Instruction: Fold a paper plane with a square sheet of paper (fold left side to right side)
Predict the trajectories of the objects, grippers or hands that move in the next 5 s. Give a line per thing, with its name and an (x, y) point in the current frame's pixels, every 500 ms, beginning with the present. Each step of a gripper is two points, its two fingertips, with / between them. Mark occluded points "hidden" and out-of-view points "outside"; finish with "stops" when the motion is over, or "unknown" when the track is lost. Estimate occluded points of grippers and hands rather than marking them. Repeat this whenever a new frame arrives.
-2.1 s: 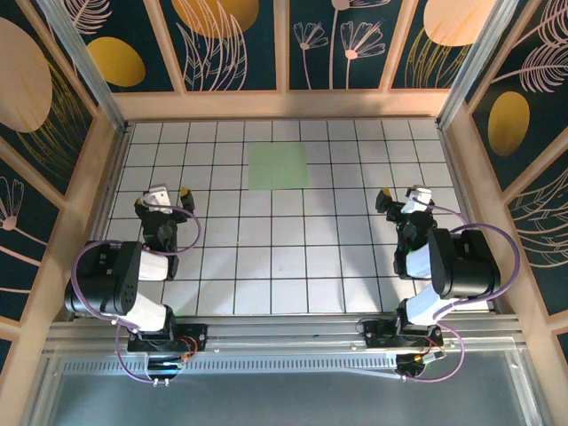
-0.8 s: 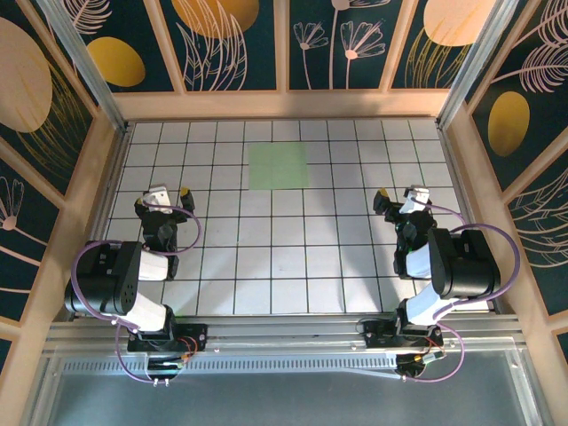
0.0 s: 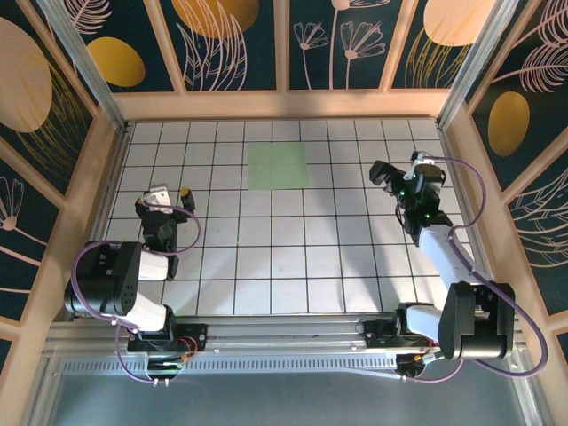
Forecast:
green square paper: (278, 165) (278, 165) (278, 165) (278, 165) (281, 176) (287, 203) (288, 225) stops
robot's left gripper: (150, 195)/(182, 189) (148, 166)/(177, 157) (190, 202)/(206, 188) (196, 207)/(213, 193) (197, 209)/(214, 194) (209, 213)/(225, 200) (225, 222)/(241, 209) (244, 224)/(255, 215) (265, 233)/(274, 227) stops
robot's right gripper: (377, 165)/(403, 177) (330, 168)/(353, 177) (290, 159)/(310, 166) (270, 160)/(290, 165) (273, 170)/(293, 174) (281, 202)/(301, 207) (281, 219)/(302, 226) (287, 206)/(310, 211) (293, 197)/(320, 197) (289, 202)/(317, 199) (284, 214)/(305, 211)

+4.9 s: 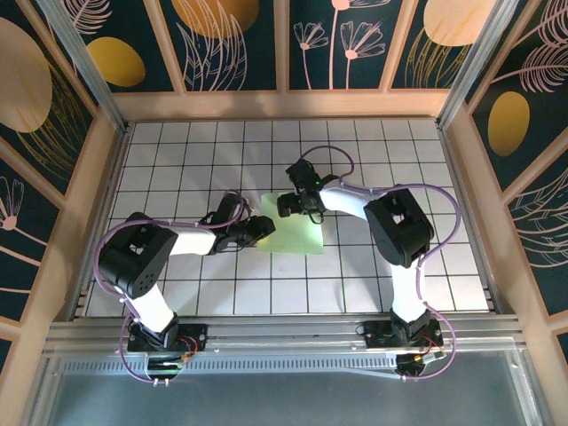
green square paper: (289, 224) (292, 223) (302, 215) (302, 211) (301, 207) (300, 208) (298, 227) (294, 231) (293, 230) (297, 229) (302, 228)
robot's left gripper: (267, 234)/(274, 229) (266, 232)/(275, 225) (232, 204)/(245, 192) (256, 189)/(261, 191) (277, 188)/(277, 194) (277, 193)/(277, 193) (280, 213)/(280, 213) (270, 226)/(270, 226) (270, 222)/(275, 220) (284, 210)/(293, 203) (295, 212)/(302, 206)
robot's right gripper: (285, 210)/(309, 207) (289, 220)/(299, 219) (305, 201)/(311, 201) (302, 189)/(304, 188) (292, 193)/(292, 191) (303, 186)/(309, 184) (325, 193)/(339, 196) (316, 217)/(316, 217) (317, 224)/(318, 224) stops

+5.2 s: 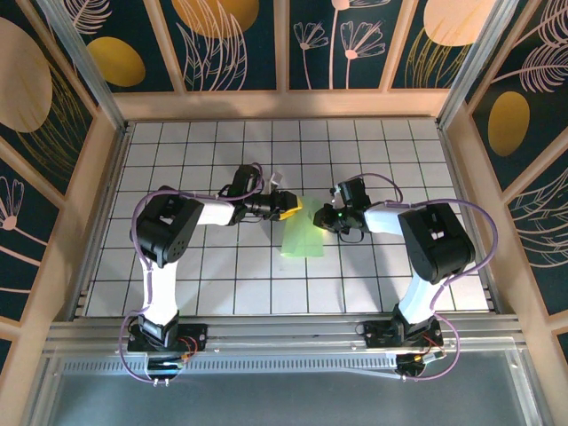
robot's left gripper: (296, 211)/(301, 206) (298, 208)/(298, 208) (297, 208)/(297, 208) (298, 208)/(298, 208) (286, 203)/(295, 197) (284, 227)/(297, 222) stops
robot's right gripper: (315, 223)/(317, 224) (313, 220)/(318, 222) (312, 205)/(323, 212) (303, 220)/(306, 222) (311, 225)/(311, 225) (314, 227)/(314, 227) (315, 228)/(316, 229) (325, 217)/(336, 222) (337, 210)/(349, 215) stops

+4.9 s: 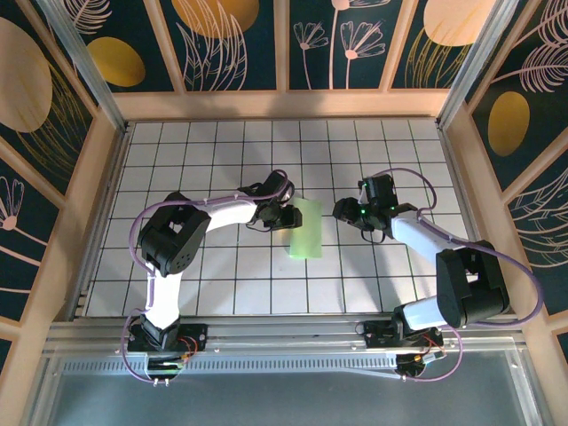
robot's left gripper: (288, 226)/(298, 225) (288, 226)/(298, 225) (288, 226)/(298, 225) (288, 226)/(298, 225) (288, 226)/(298, 225) (288, 225)/(299, 224) (293, 216)/(300, 215) (305, 226)/(305, 226) (296, 227)/(296, 227) (288, 222)/(288, 222) (302, 230)/(302, 230)
robot's right gripper: (336, 212)/(348, 217) (335, 212)/(348, 218) (334, 213)/(346, 218) (328, 216)/(338, 221) (314, 230)/(315, 230) stops

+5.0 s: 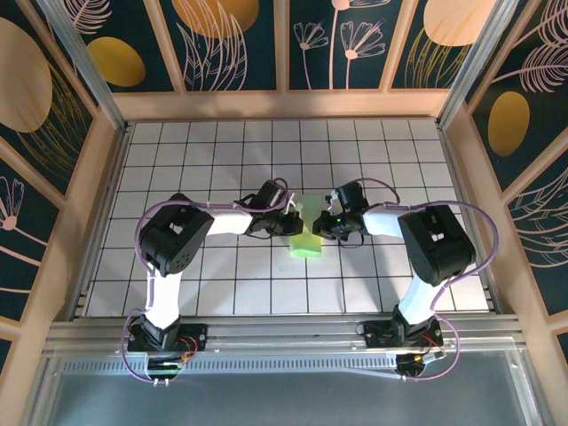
robot's left gripper: (302, 230)/(302, 230) (301, 229)/(301, 229) (301, 229)/(301, 229) (301, 230)/(301, 230) (297, 240)/(297, 240) (292, 250)/(292, 250) (290, 256)/(290, 256) (286, 261)/(286, 261) (301, 235)/(301, 235) (300, 240)/(300, 240) (302, 243)/(302, 243)
robot's right gripper: (313, 233)/(314, 233) (314, 233)/(314, 233) (306, 214)/(306, 214) (301, 218)/(301, 218) (302, 219)/(302, 219) (302, 219)/(302, 219) (302, 219)/(302, 219) (302, 219)/(302, 219) (302, 219)/(302, 219) (302, 218)/(304, 219) (311, 228)/(311, 228)

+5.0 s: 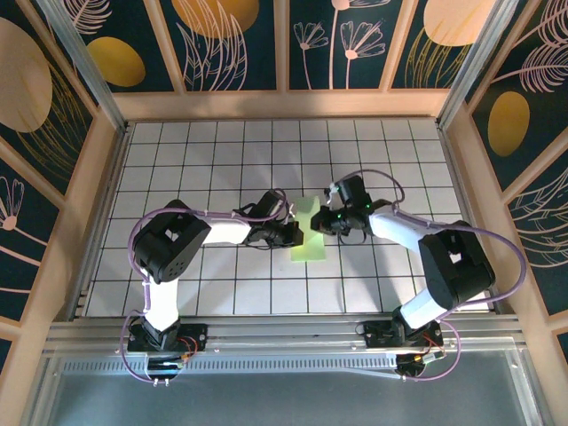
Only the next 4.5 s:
robot's left gripper: (302, 243)/(302, 243) (303, 242)/(303, 242) (304, 230)/(304, 230) (300, 227)/(300, 227) (297, 223)/(297, 223) (287, 210)/(287, 210) (286, 205)/(286, 205) (281, 192)/(281, 192) (277, 203)/(277, 203) (293, 206)/(293, 206)
robot's right gripper: (311, 227)/(311, 227) (313, 248)/(313, 248) stops

